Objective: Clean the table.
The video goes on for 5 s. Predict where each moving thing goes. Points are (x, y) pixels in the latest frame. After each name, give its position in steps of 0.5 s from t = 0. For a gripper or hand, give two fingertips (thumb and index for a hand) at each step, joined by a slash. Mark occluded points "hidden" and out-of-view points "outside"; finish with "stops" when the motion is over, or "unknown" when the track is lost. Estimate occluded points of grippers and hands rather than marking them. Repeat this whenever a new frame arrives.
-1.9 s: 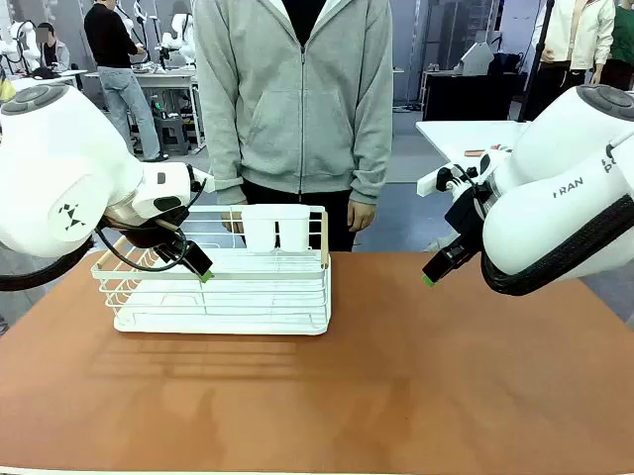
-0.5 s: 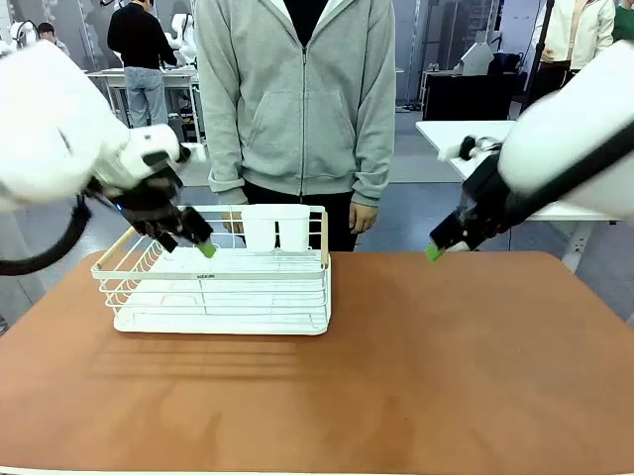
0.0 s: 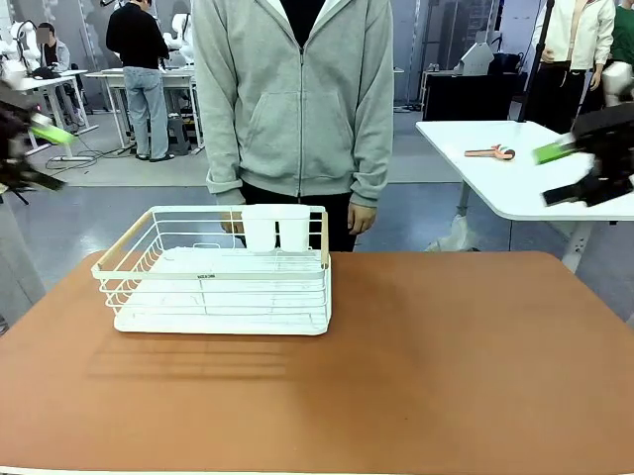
pink-handled lint roller: (491, 152) (491, 152) (491, 152) (491, 152) (491, 152) (491, 152) (485, 148) (437, 152) (361, 148) (277, 157) (173, 166)
hand on the left: (243, 226)/(239, 234) (239, 227)/(235, 236) (240, 233)/(235, 242) (247, 230)/(243, 240) (287, 216)/(281, 227) (361, 211)/(353, 221) (394, 200)/(387, 211) (405, 169)/(402, 181) (344, 146)/(343, 161) (268, 148)/(264, 164) (173, 157)/(167, 171)
hand on the right: (350, 226)/(352, 235) (346, 226)/(349, 234) (342, 216)/(345, 224) (345, 205)/(347, 213) (384, 184)/(387, 191) (463, 155)/(471, 158) (474, 143)/(483, 146) (434, 140)/(440, 148) (344, 139)/(346, 151) (328, 180)/(327, 190) (379, 215)/(380, 225)
robot's left gripper: (62, 142)/(60, 187) outside outside/(1, 174) outside stops
robot's right gripper: (550, 199)/(547, 157) outside outside stops

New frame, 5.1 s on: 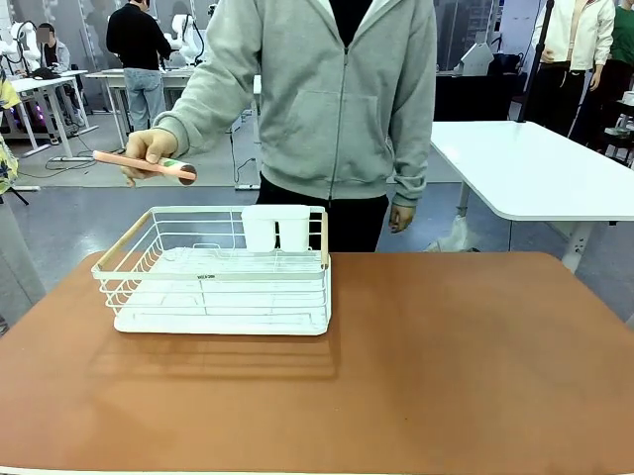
pink-handled lint roller: (152, 167) (173, 162) (176, 163) (174, 165) (172, 166) (172, 165) (168, 167) (171, 171) (173, 172) stops
hand on the left: (153, 159)/(147, 173) (173, 154)/(165, 167) (175, 155)/(167, 168) (173, 157)/(165, 171) (171, 158)/(164, 173) (171, 157)/(164, 172) (167, 160)/(159, 175) (169, 163)/(160, 178) (171, 164)/(161, 181) (173, 163)/(162, 183) (174, 166)/(163, 186)
hand on the right: (392, 222)/(393, 232) (398, 233)/(398, 243) (394, 235)/(394, 245) (387, 235)/(387, 245) (383, 234)/(384, 245) (380, 233)/(381, 244) (379, 233)/(380, 243) (378, 233)/(379, 244) stops
robot's left gripper: outside/(0, 183) outside/(0, 183) outside/(0, 183) outside (33, 102)/(17, 162) (112, 125)/(96, 180) (147, 136)/(130, 186) (160, 142)/(143, 188) (165, 154)/(156, 177) (165, 165)/(163, 169) (164, 160)/(160, 170)

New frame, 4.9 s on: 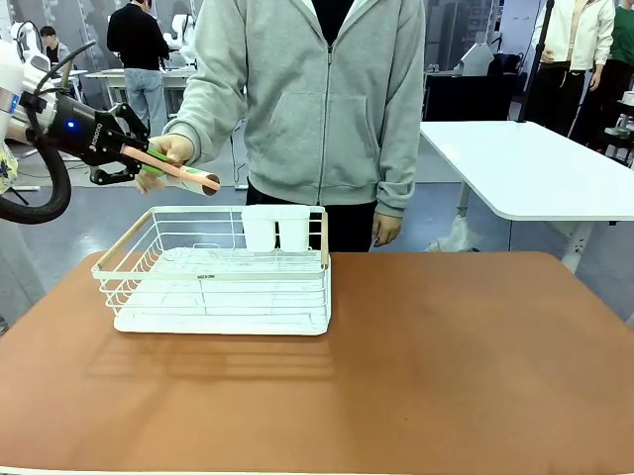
pink-handled lint roller: (176, 172) (176, 172) (176, 172) (176, 172) (176, 172) (176, 172) (176, 172) (176, 172) (169, 173) (157, 175) (146, 176)
white wire dish rack: (218, 273) (218, 273) (218, 273) (218, 273) (219, 272) (225, 265) (278, 234) (310, 200) (312, 183) (302, 174) (291, 165)
hand on the left: (174, 162)/(162, 184) (172, 181)/(164, 194) (236, 227)/(231, 237) (195, 228)/(191, 240) (152, 218)/(145, 240) (154, 209)/(148, 240) (198, 189)/(192, 217) (231, 167)/(223, 193) (237, 155)/(227, 181) (231, 150)/(221, 174) (225, 144)/(215, 167)
hand on the right: (374, 235)/(376, 245) (369, 237)/(371, 245) (359, 237)/(361, 247) (352, 232)/(353, 242) (342, 221)/(350, 247) (327, 217)/(344, 252) (362, 194)/(378, 223) (385, 172)/(402, 196) (383, 159)/(398, 183) (372, 151)/(383, 175) (361, 143)/(369, 166)
robot's left gripper: (163, 164)/(162, 168) (164, 162)/(160, 172) (164, 162)/(161, 172) (164, 162)/(161, 172) (164, 162)/(161, 172) (164, 162)/(161, 172) (164, 162)/(161, 172) (164, 162)/(161, 172) (164, 162)/(161, 172) (164, 161)/(160, 171) (137, 162)/(129, 170)

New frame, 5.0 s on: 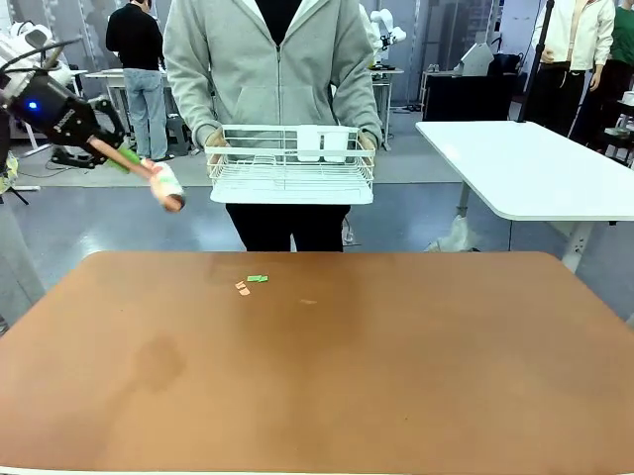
pink-handled lint roller: (146, 176) (141, 196) (139, 209) (138, 230) (138, 251) (143, 262) (150, 268) (181, 271) (229, 272) (275, 274) (302, 275)
white wire dish rack: (291, 165) (305, 168) (316, 169) (318, 170) (317, 170) (314, 170) (311, 171) stops
green paper scrap: (263, 278) (263, 278) (263, 278) (263, 278) (263, 278) (263, 278) (263, 278) hidden hidden hidden (322, 267)
orange paper scrap: (240, 285) (240, 285) (240, 285) (240, 285) (240, 285) (240, 285) (240, 285) (250, 281) (267, 275) (281, 270) hidden
orange paper scrap: (245, 292) (245, 292) (245, 292) (245, 292) (245, 292) (245, 292) (245, 292) (254, 288) (270, 281) (283, 276) hidden
hand on the left: (225, 144)/(215, 167) (240, 147)/(229, 168) (252, 149)/(240, 171) (254, 149)/(241, 171) (252, 148)/(240, 170) (250, 149)/(238, 170) (248, 149)/(235, 170) stops
hand on the right: (361, 143)/(369, 166) (375, 148)/(380, 171) (385, 153)/(390, 175) (386, 155)/(391, 176) (385, 155)/(390, 177) (382, 156)/(387, 177) (380, 157)/(383, 177) (378, 159)/(381, 177) stops
robot's left gripper: (137, 162)/(129, 170) (130, 196)/(121, 198) (133, 196)/(125, 198) (126, 212)/(118, 215) (132, 240)/(125, 243) (136, 249)/(128, 252) (143, 256)/(136, 260) (157, 257)/(150, 260) (212, 259)/(205, 263) (267, 263)/(260, 267) (298, 268)/(291, 272)

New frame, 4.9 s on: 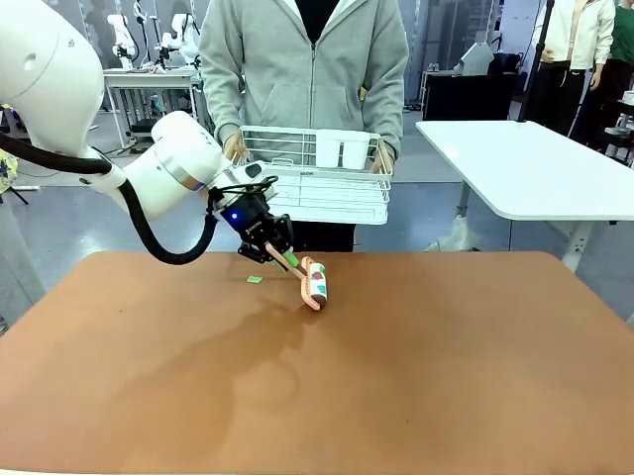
pink-handled lint roller: (303, 278) (295, 261) (199, 233) (140, 216) (135, 216) (135, 217) (141, 224) (145, 236) (146, 247) (146, 259) (181, 262)
green paper scrap: (323, 269) (318, 257) (227, 229) (170, 214) (164, 218) (162, 220) (167, 227) (169, 238) (169, 250) (169, 263) (200, 264)
orange paper scrap: hidden (310, 261) (218, 235) (160, 219) (154, 221) (152, 222) (157, 229) (147, 245) (125, 265) (103, 284) (98, 288)
robot's left gripper: (296, 268)/(289, 272) (287, 248)/(280, 253) (202, 207)/(194, 212) (122, 203)/(115, 207) (123, 201)/(116, 205) (126, 205)/(119, 208) (129, 207)/(122, 210) (139, 228)/(132, 232) (136, 246)/(129, 249) (139, 248)/(132, 251) (145, 248)/(137, 251)

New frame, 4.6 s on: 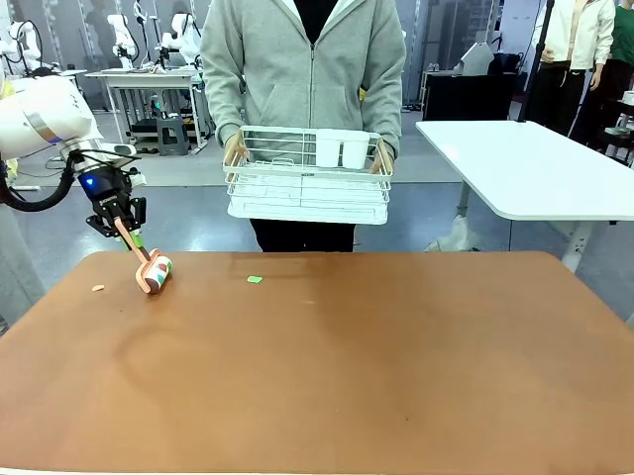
pink-handled lint roller: (147, 261) (189, 262) (232, 264) (261, 264) (270, 263) (241, 240) (215, 221) (182, 199) (92, 174) (55, 177) (34, 187)
green paper scrap: (255, 279) hidden hidden (278, 264) (279, 263) hidden hidden hidden hidden hidden hidden
green paper scrap: (169, 265) (207, 263) (245, 261) hidden hidden hidden hidden hidden hidden hidden hidden
orange paper scrap: hidden hidden hidden hidden hidden (249, 244) (235, 233) (202, 211) (115, 184) (79, 187) (59, 198)
robot's left gripper: (140, 248)/(132, 251) (150, 248)/(142, 251) (216, 251)/(209, 254) (259, 254)/(252, 257) (265, 254)/(258, 256) (244, 239)/(236, 240) (210, 205)/(202, 207) (181, 185)/(172, 187) (84, 157)/(75, 158) (17, 170)/(7, 170) (22, 173)/(12, 174)

